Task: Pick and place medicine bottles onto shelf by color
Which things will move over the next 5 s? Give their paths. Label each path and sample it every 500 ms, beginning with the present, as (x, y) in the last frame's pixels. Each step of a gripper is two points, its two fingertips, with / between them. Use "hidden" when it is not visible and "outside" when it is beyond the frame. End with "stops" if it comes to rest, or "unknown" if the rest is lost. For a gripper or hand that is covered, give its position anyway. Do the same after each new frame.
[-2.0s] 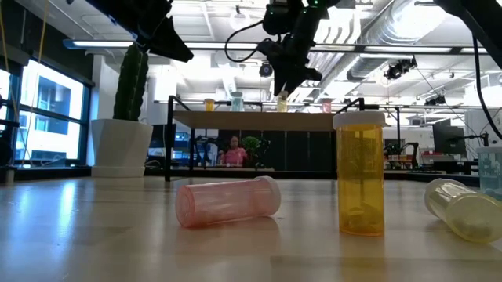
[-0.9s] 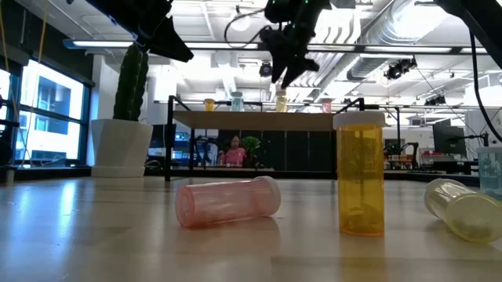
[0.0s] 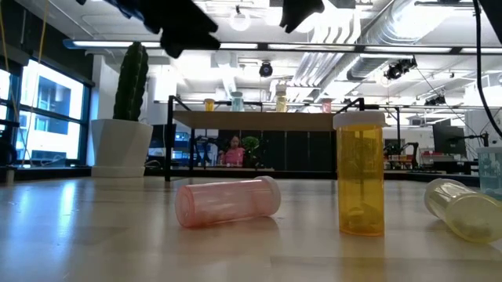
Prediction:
amber pill bottle: (360, 173) (360, 173) (360, 173) (360, 173) (359, 173) (358, 173) (357, 172) (344, 147) (283, 66) (239, 48) (217, 73)
robot's left gripper: (221, 47)/(219, 34) (264, 26)/(260, 3) (321, 56)/(322, 34) (346, 121)/(351, 114) (351, 136)/(355, 129) (364, 145)/(372, 141) (366, 142)/(372, 140) (352, 125)/(355, 121) (291, 29)/(291, 21) (240, 32)/(242, 30) (217, 64)/(220, 64)
robot's right gripper: (283, 28)/(288, 33) (283, 26)/(289, 32) (282, 26)/(288, 32) (282, 26)/(289, 32) (282, 26)/(289, 32) (282, 26)/(289, 32) (282, 26)/(289, 32) (282, 26)/(289, 32) (276, 14)/(282, 21) (280, 1)/(286, 8) (282, 4)/(287, 9)

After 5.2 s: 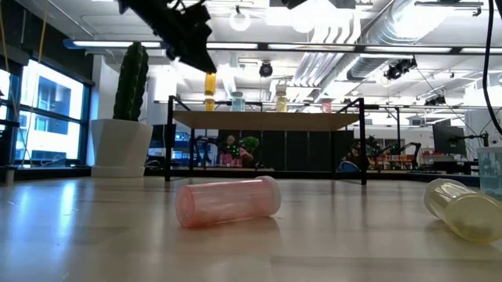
amber pill bottle: (210, 82) (204, 99) (206, 106) stops
robot's left gripper: (212, 71)/(215, 71) (204, 85)/(208, 84) (204, 95)/(208, 94) (204, 95)/(208, 94) (204, 95)/(209, 93) (205, 85)/(211, 83) (187, 80)/(191, 75) (155, 89)/(153, 80) (127, 80)/(120, 68) (112, 71)/(104, 57) (111, 71)/(102, 56)
robot's right gripper: (283, 5)/(288, 10) (284, 9)/(290, 11) (289, 16)/(295, 18) (291, 20)/(297, 21) (291, 20)/(297, 21) (292, 20)/(297, 21) (292, 20)/(297, 21) (293, 16)/(298, 22) (312, 27)/(315, 33) (383, 49)/(386, 55) (442, 91)/(455, 96)

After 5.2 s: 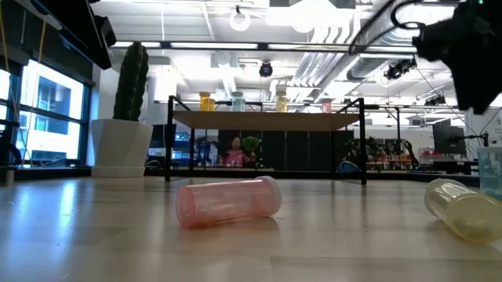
light blue pill bottle: (492, 174) (492, 174) (492, 174) (492, 174) (493, 174) (461, 147) (386, 92) (312, 39) (292, 55) (271, 70) (260, 71)
robot's left gripper: (111, 71)/(102, 56) (115, 71)/(106, 57) (115, 70)/(106, 57) (115, 70)/(106, 57) (115, 70)/(106, 57) (119, 70)/(111, 58) (147, 70)/(144, 67) (160, 83)/(160, 84) (160, 91)/(162, 95) (158, 95)/(161, 98) (179, 86)/(182, 88)
robot's right gripper: (465, 112)/(479, 115) (479, 140)/(494, 143) (480, 147)/(495, 149) (480, 152)/(494, 154) (486, 152)/(497, 154) (481, 143)/(490, 145) (374, 63)/(381, 73) (318, 26)/(322, 34) (292, 39)/(296, 44) (269, 57)/(272, 62) (260, 61)/(263, 65)

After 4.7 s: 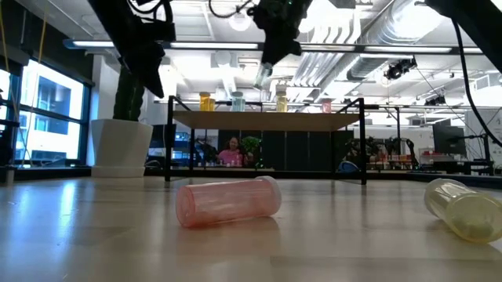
light blue pill bottle: (263, 76) (258, 67) (253, 59) (251, 55) (248, 54) (246, 53) (246, 54) (247, 55) (250, 50) (249, 28) (245, 0)
robot's left gripper: (159, 94)/(163, 97) (202, 77)/(205, 76) (234, 77)/(238, 74) (241, 67)/(245, 64) (244, 63)/(248, 59) (244, 63)/(248, 59) (245, 62)/(247, 60) (245, 62)/(247, 60) (245, 60)/(247, 58) (252, 33)/(255, 30) outside
robot's right gripper: (264, 63)/(267, 67) (258, 57)/(260, 62) (258, 43)/(258, 49) (256, 40)/(256, 47) (252, 37)/(252, 44) (252, 38)/(252, 44) (253, 41)/(253, 47) (255, 43)/(255, 48) (260, 35)/(260, 44) outside outside

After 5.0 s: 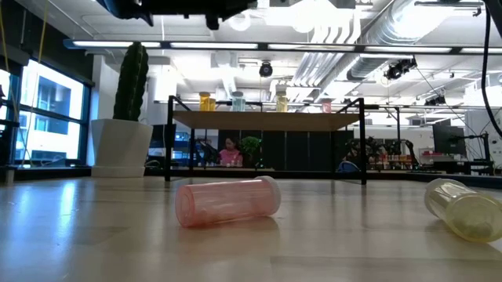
light blue pill bottle: (245, 0) hidden hidden hidden hidden hidden (254, 23) (237, 36) (220, 26) stops
robot's left gripper: outside outside outside outside outside (249, 24)/(254, 17) (220, 21)/(222, 14) (208, 27)/(204, 15) (207, 17)/(200, 2) (220, 22)/(214, 7) (219, 22)/(215, 11)
robot's right gripper: outside outside outside outside outside outside (251, 32)/(251, 39) (226, 38)/(226, 46) (210, 28)/(212, 35) (207, 22)/(209, 31) (208, 23)/(209, 31)

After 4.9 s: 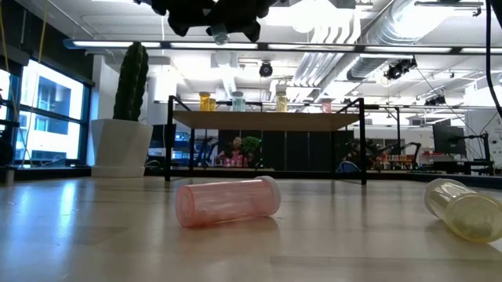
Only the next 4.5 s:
light blue pill bottle: (217, 23) (217, 22) (219, 23) (219, 35) (220, 50) (230, 59) (233, 74) (236, 89) (235, 99) (236, 102)
robot's left gripper: (219, 23)/(215, 10) (219, 20)/(216, 13) (218, 20)/(216, 13) (218, 30)/(217, 26) (216, 41)/(217, 40) (228, 50)/(229, 49) (237, 72)/(238, 71) (234, 78)/(236, 77) (234, 88)/(235, 87) (236, 92)/(237, 90)
robot's right gripper: (208, 23)/(209, 31) (208, 23)/(209, 31) (209, 23)/(211, 34) (227, 21)/(229, 34) (255, 17)/(258, 26) (272, 40)/(276, 44) (274, 42)/(279, 47) stops

